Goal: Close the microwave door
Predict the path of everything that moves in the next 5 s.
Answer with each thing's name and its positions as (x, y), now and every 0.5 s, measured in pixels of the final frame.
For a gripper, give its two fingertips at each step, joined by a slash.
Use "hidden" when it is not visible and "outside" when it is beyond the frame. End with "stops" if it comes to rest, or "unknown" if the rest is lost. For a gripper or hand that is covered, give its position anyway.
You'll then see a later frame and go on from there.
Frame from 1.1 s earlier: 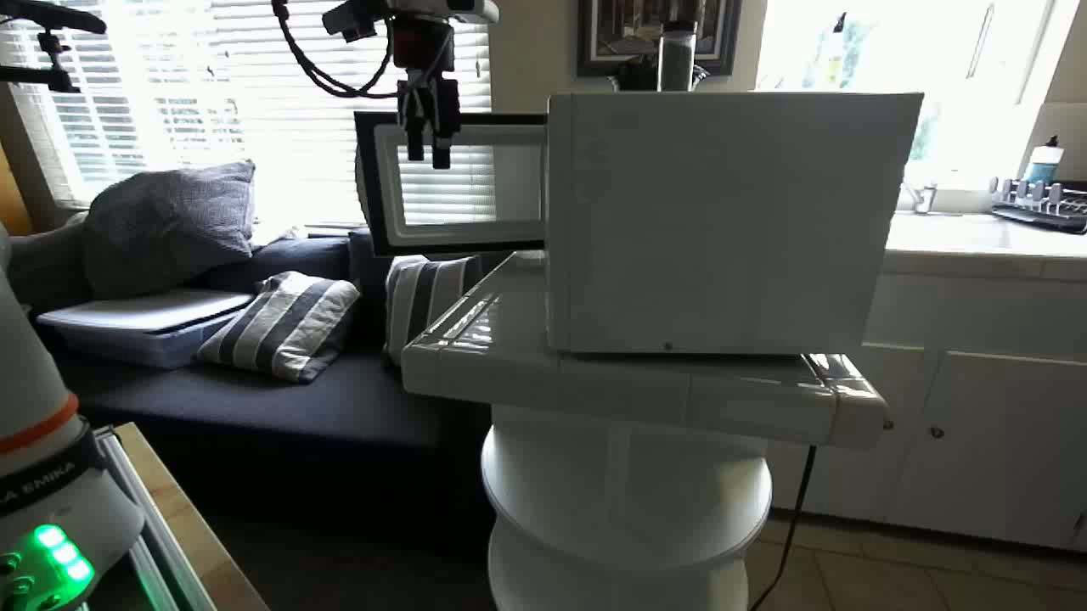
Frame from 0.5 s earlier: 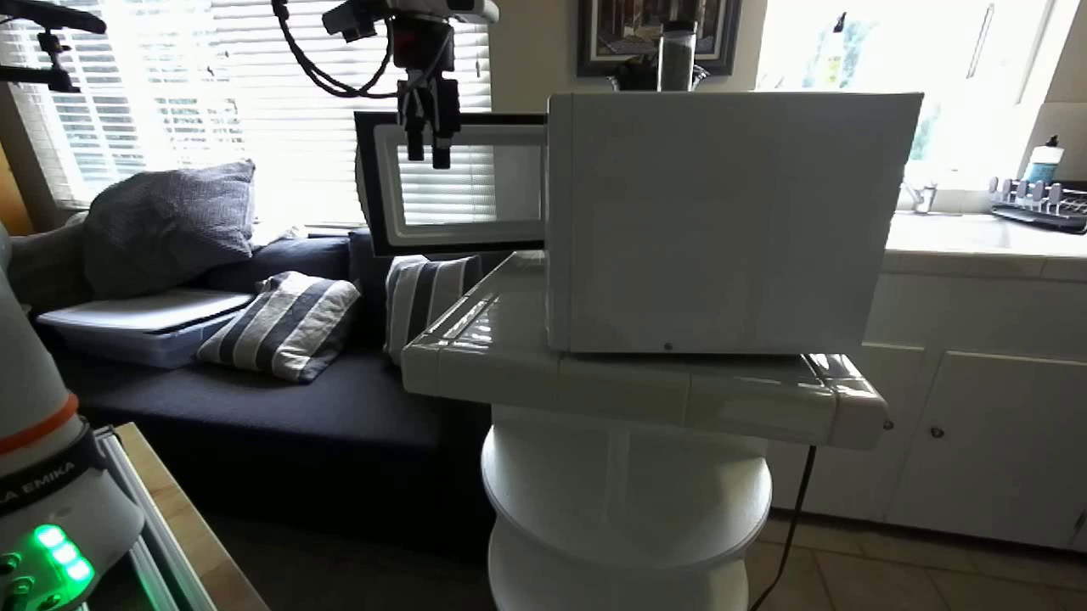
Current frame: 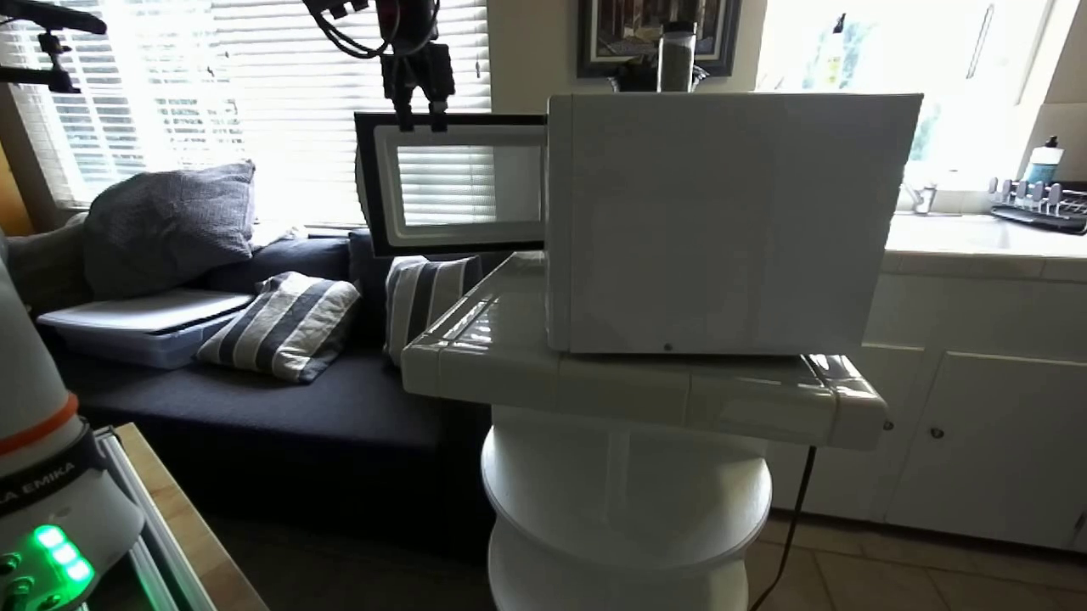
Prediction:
microwave door with window: (455, 182) (455, 182) (455, 182) (455, 182) (455, 182) (455, 182) (455, 182) (455, 182) (454, 182) (455, 186) (481, 191)
gripper: (440, 130)/(409, 131) (428, 50)/(389, 60) (403, 60)/(384, 66) (384, 85)/(384, 85) (380, 99)/(380, 99) (386, 110)/(385, 110) (388, 105)/(387, 105) (393, 110)/(392, 110) (396, 120)/(396, 120) (400, 122)/(399, 122) (422, 131)/(422, 131)

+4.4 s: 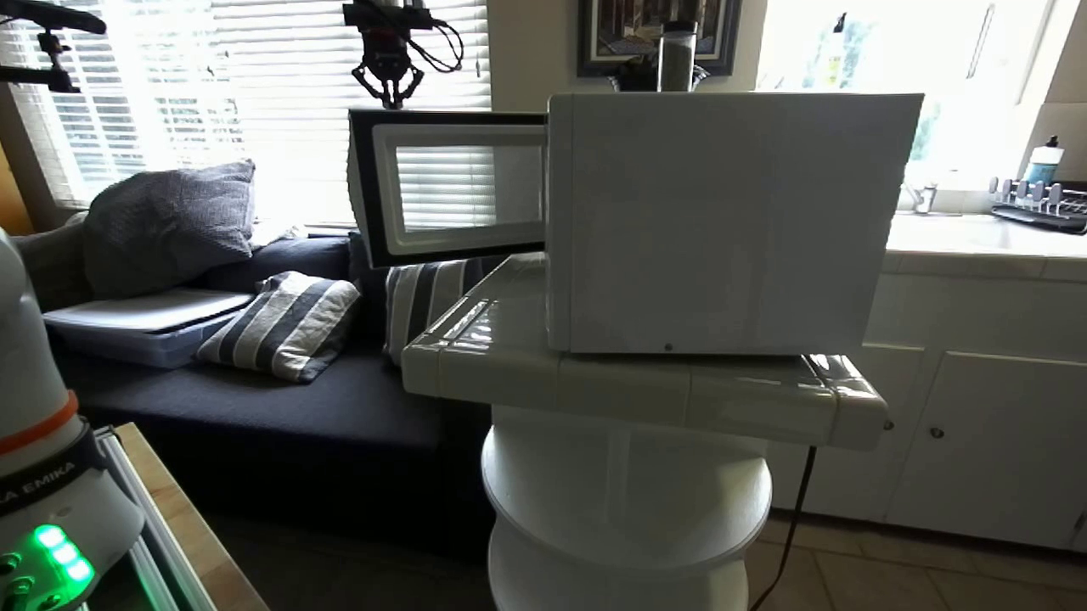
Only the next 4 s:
microwave door with window: (450, 185) (476, 190) (502, 195) (527, 201) (539, 206) (551, 212) stops
gripper: (397, 123)/(396, 123) (415, 128)/(414, 128) (461, 134)/(461, 134) (508, 152)/(508, 152) (541, 159)/(541, 159) (524, 162)/(523, 163) (438, 120)/(438, 120) (416, 74)/(393, 78) (422, 8)/(389, 27)

